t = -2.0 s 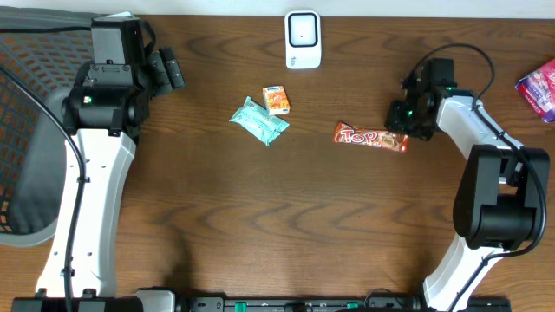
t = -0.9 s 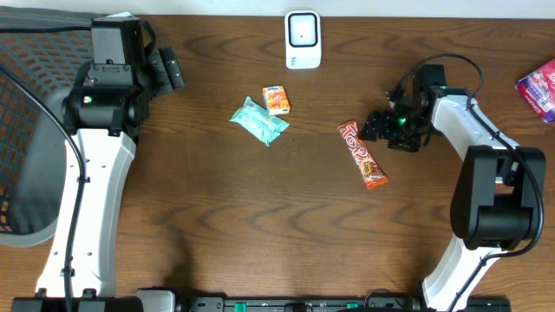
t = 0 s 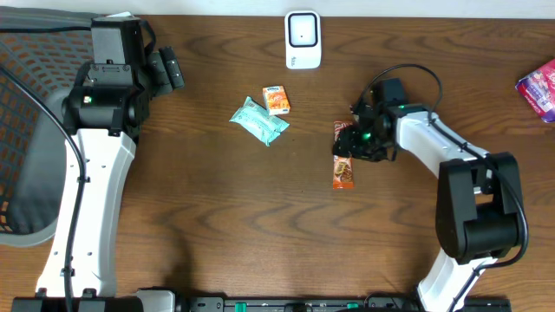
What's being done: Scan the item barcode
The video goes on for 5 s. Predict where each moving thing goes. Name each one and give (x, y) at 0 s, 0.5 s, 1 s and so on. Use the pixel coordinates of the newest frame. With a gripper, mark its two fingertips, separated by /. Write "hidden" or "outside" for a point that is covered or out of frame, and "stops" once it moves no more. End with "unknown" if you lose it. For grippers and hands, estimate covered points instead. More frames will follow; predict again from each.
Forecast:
red candy bar: (343, 155) (343, 148) (335, 88) (322, 30) (317, 27) (436, 55) (501, 105) (515, 133) stops
right gripper: (334, 151)/(350, 156) (338, 146)/(346, 152) (332, 91)/(336, 99) (322, 30)/(324, 41) (318, 25)/(320, 33) (438, 51)/(442, 60) (508, 88)/(515, 99) (514, 102)/(537, 128) (423, 84)/(451, 108) (323, 81)/(355, 95) (278, 80)/(305, 93)

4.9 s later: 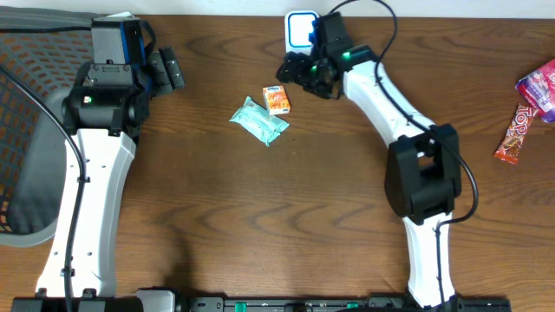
small orange packet: (276, 100) (276, 100) hidden hidden hidden hidden (318, 98) (337, 122) (341, 124) (339, 124) (330, 122)
right gripper: (278, 78)/(307, 91) (272, 95)/(295, 106) (271, 95)/(291, 108) (270, 95)/(287, 110) (271, 98)/(282, 108) (273, 101)/(284, 109) (316, 93)/(324, 100) (343, 116)/(352, 124) (352, 111)/(374, 123) (336, 117)/(356, 125) (331, 121)/(343, 127)

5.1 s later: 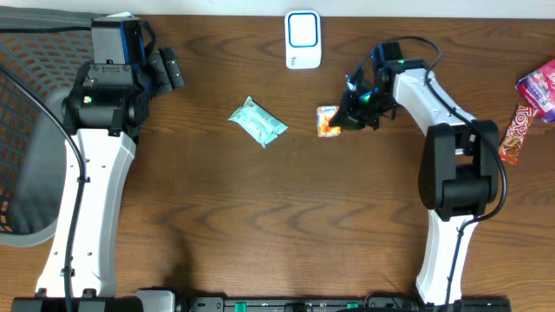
small orange packet: (329, 121) hidden hidden hidden hidden hidden hidden hidden (383, 0) hidden (363, 9)
right gripper: (330, 122)/(341, 127) (320, 81)/(330, 85) (310, 40)/(320, 43) (310, 14)/(321, 16) (328, 10)/(338, 12) (345, 5)/(356, 8) (357, 4)/(368, 7) (368, 4)/(379, 8) (379, 4)/(389, 9) (325, 15)/(335, 15) (346, 13)/(357, 17)

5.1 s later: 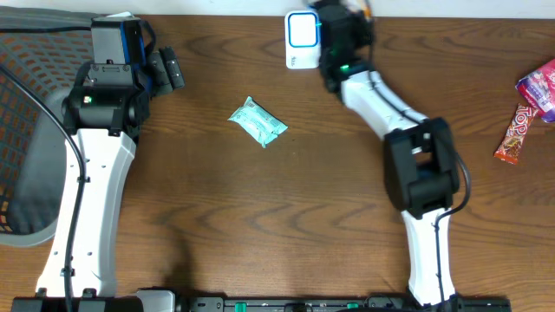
small orange packet: (363, 9) (460, 67) hidden (507, 102) stops
mint green packet: (258, 121) (258, 121) (258, 121) (258, 121) (258, 121) (257, 121) (257, 121) (264, 115) (276, 117) (288, 119) (291, 119)
right gripper: (356, 12)/(367, 16) (464, 74)/(476, 81) (457, 87)/(474, 99) (355, 77)/(373, 97) (259, 104)/(273, 119) (233, 120)/(251, 141) (244, 125)/(259, 145) (259, 116)/(269, 130) (277, 109)/(286, 119) (295, 102)/(303, 109) (289, 107)/(300, 116)

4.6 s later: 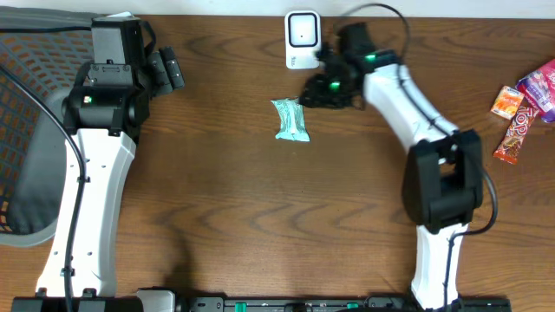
mint green packet: (291, 120) (290, 119) (290, 118) hidden (297, 108) (295, 109) (292, 110) (288, 111) (291, 105) (298, 95) (298, 108)
right gripper: (300, 100)/(308, 106) (285, 110)/(297, 120) (274, 119)/(288, 131) (280, 116)/(290, 125) (296, 104)/(302, 111) (298, 101)/(303, 109) (288, 107)/(296, 116) (277, 112)/(288, 124) (279, 108)/(289, 119) (290, 98)/(295, 107) (295, 107)/(300, 112)

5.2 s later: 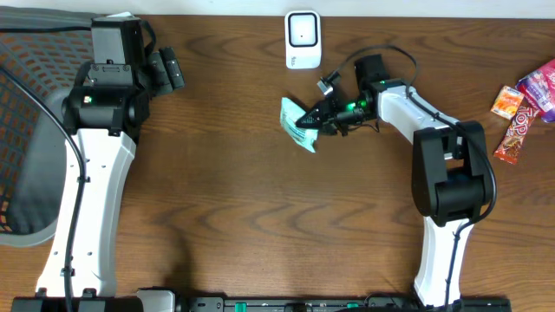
mint green packet: (298, 124) (322, 131) (323, 132) (324, 134) (324, 123) (321, 68) (320, 16) (358, 22) (425, 54) (490, 97) (489, 98)
right gripper: (297, 122)/(302, 127) (331, 125)/(349, 136) (326, 126)/(340, 136) (320, 127)/(331, 137) (318, 119)/(323, 126) (315, 65)/(319, 77) (313, 18)/(316, 33) (356, 24)/(359, 36) (427, 48)/(431, 57) (490, 77)/(503, 92) (463, 75)/(496, 104)

